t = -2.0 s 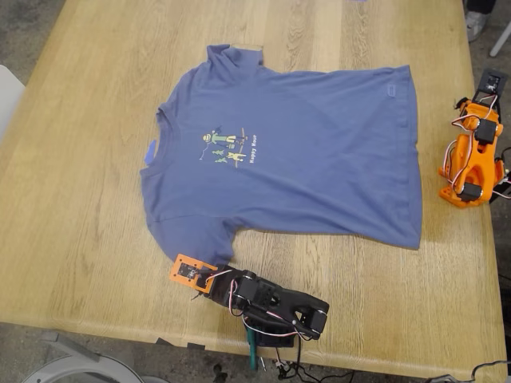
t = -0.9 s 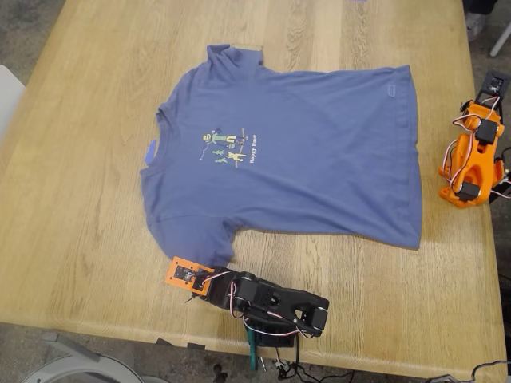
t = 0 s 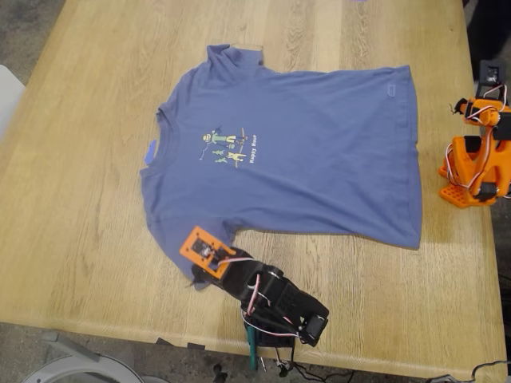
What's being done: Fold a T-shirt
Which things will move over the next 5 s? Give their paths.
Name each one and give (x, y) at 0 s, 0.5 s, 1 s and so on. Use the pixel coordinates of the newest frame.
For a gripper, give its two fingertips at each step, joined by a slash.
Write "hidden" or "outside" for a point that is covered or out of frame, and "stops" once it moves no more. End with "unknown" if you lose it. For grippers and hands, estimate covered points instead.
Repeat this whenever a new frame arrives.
blue T-shirt: (276, 158) (276, 158) (276, 158) (276, 158) (276, 158) (276, 158) (277, 158) (278, 157) (278, 157) (281, 155) (286, 153)
left gripper: (196, 279)/(200, 267) (175, 235)/(188, 220) (154, 215)/(177, 195) (141, 199)/(168, 180) (141, 193)/(167, 176) (143, 190)/(166, 175) (151, 182)/(163, 173) (155, 176)/(161, 172) (163, 172)/(168, 168) (182, 167)/(188, 163) (210, 161)/(216, 158)
right gripper: (456, 109)/(461, 103) (423, 91)/(427, 83) (363, 116)/(372, 98) (328, 143)/(335, 119) (316, 163)/(319, 137) (304, 173)/(307, 146) (300, 179)/(303, 154) (293, 184)/(296, 160) (283, 182)/(287, 160) (278, 176)/(282, 158) (276, 167)/(279, 154)

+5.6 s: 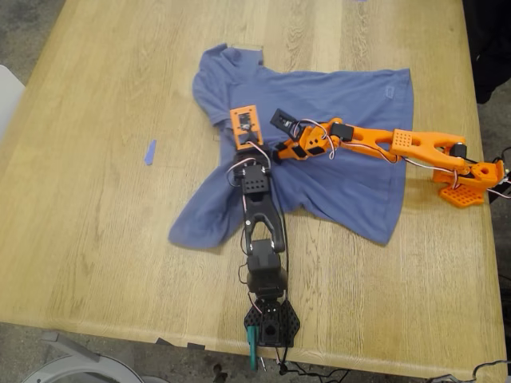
blue T-shirt: (291, 149) (313, 139) (321, 137) (323, 135) (324, 134) (326, 134) (326, 134) (326, 134) (326, 133) (319, 130) (311, 124)
left gripper: (243, 153)/(249, 152) (298, 154)/(304, 154) (339, 166)/(345, 169) (357, 178)/(362, 181) (367, 176)/(373, 180) (375, 182)/(393, 199) (354, 161)/(385, 186) (350, 177)/(378, 195) (356, 173)/(376, 191) (359, 175)/(366, 178) (340, 158)/(346, 161)
right gripper: (274, 156)/(276, 148) (289, 131)/(291, 125) (298, 117)/(300, 112) (300, 116)/(302, 111) (300, 116)/(303, 111) (301, 115)/(303, 110) (301, 115)/(303, 110) (301, 115)/(303, 110) (301, 115)/(303, 110) (301, 115)/(303, 110) (299, 107)/(301, 102)

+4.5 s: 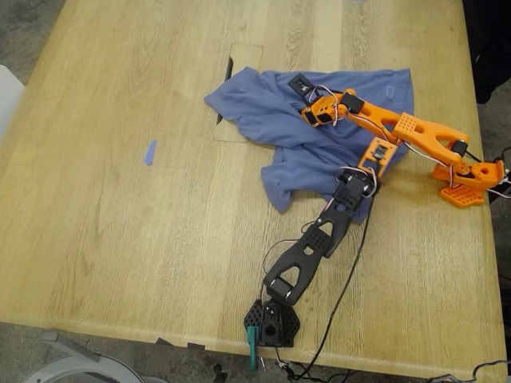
blue T-shirt: (319, 130) (311, 124) (302, 117) (298, 112) (297, 110) (302, 109) (307, 109) (320, 101) (331, 99) (352, 102) (368, 109)
left gripper: (359, 175)/(366, 178) (340, 158)/(346, 161) (320, 142)/(327, 144) (303, 126)/(309, 127) (283, 117)/(290, 117) (271, 115)/(278, 115) (261, 114)/(269, 114) (256, 107)/(264, 107) (260, 101)/(267, 101) (275, 100)/(283, 101) (297, 103)/(305, 105)
right gripper: (301, 115)/(303, 110) (299, 107)/(301, 102) (298, 99)/(299, 93) (304, 76)/(305, 69) (317, 60)/(319, 53) (327, 42)/(329, 35) (335, 25)/(338, 17) (350, 15)/(354, 7) (368, 11)/(373, 3) (389, 9)/(394, 2) (422, 20)/(427, 11)

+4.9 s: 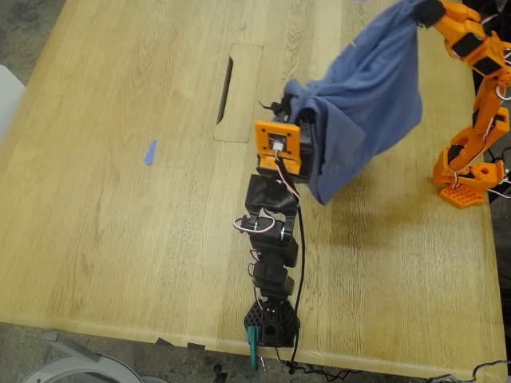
blue T-shirt: (361, 106) (392, 127) (406, 154) (384, 168) (352, 170) (345, 168) (335, 165) (326, 163) (319, 164) (315, 165) (312, 165)
left gripper: (287, 99)/(295, 101) (338, 125)/(346, 129) (373, 154)/(380, 160) (356, 154)/(363, 159) (320, 138)/(327, 141) (303, 144)/(311, 145) (273, 145)/(280, 145) (246, 145)/(253, 143) (235, 137)/(242, 136) (225, 133)/(232, 132) (219, 133)/(225, 131)
right gripper: (414, 15)/(419, 6) (443, 46)/(447, 36) (449, 74)/(452, 64) (428, 90)/(431, 80) (396, 100)/(398, 90) (384, 100)/(386, 91) (360, 96)/(363, 88) (338, 92)/(342, 84) (324, 85)/(329, 76) (312, 81)/(319, 69) (306, 85)/(314, 73)

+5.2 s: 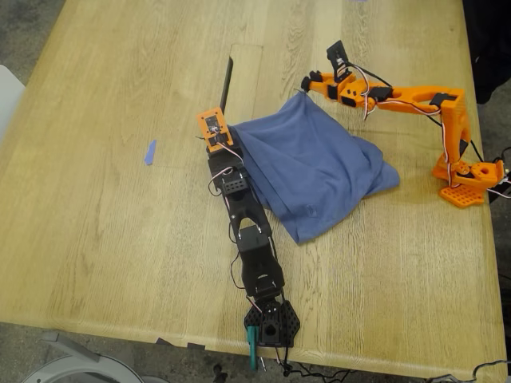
blue T-shirt: (311, 165) (311, 165) (309, 165) (307, 166) (306, 166) (304, 166) (302, 164) (303, 160) (305, 157) (312, 159) (317, 165)
left gripper: (216, 133)/(223, 131) (216, 133)/(223, 131) (212, 134)/(219, 131) (209, 134)/(215, 132) (206, 135)/(213, 133) (205, 133)/(211, 130) (205, 127)/(212, 125) (211, 124)/(217, 122) (218, 127)/(224, 124) (237, 135)/(243, 133) (259, 149)/(266, 148)
right gripper: (303, 87)/(311, 75) (311, 85)/(326, 71) (303, 98)/(311, 89) (295, 107)/(302, 98) (287, 112)/(299, 98) (284, 112)/(293, 100) (284, 108)/(289, 100) (290, 96)/(294, 89) (294, 80)/(298, 73) (312, 79)/(315, 73) (336, 93)/(338, 86)

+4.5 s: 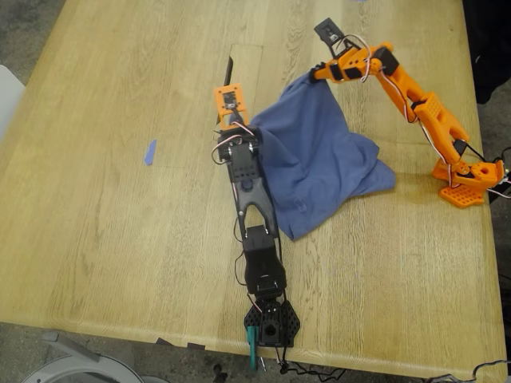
blue T-shirt: (311, 159) (317, 165) (321, 171) (322, 178) (326, 183) (327, 190) (328, 197) stops
left gripper: (236, 134)/(242, 132) (258, 148)/(265, 147) (280, 164)/(287, 164) (299, 188)/(306, 189) (326, 215)/(333, 219) (330, 226)/(337, 231) (333, 236)/(339, 241) (332, 234)/(342, 242) (337, 231)/(347, 241) (339, 212)/(350, 220) (319, 184)/(331, 189)
right gripper: (311, 78)/(313, 72) (335, 92)/(337, 86) (358, 108)/(360, 101) (382, 137)/(383, 130) (385, 160)/(385, 153) (391, 169)/(391, 162) (398, 177)/(397, 169) (400, 171)/(399, 162) (402, 168)/(401, 158) (384, 160)/(383, 150) (351, 163)/(350, 155)

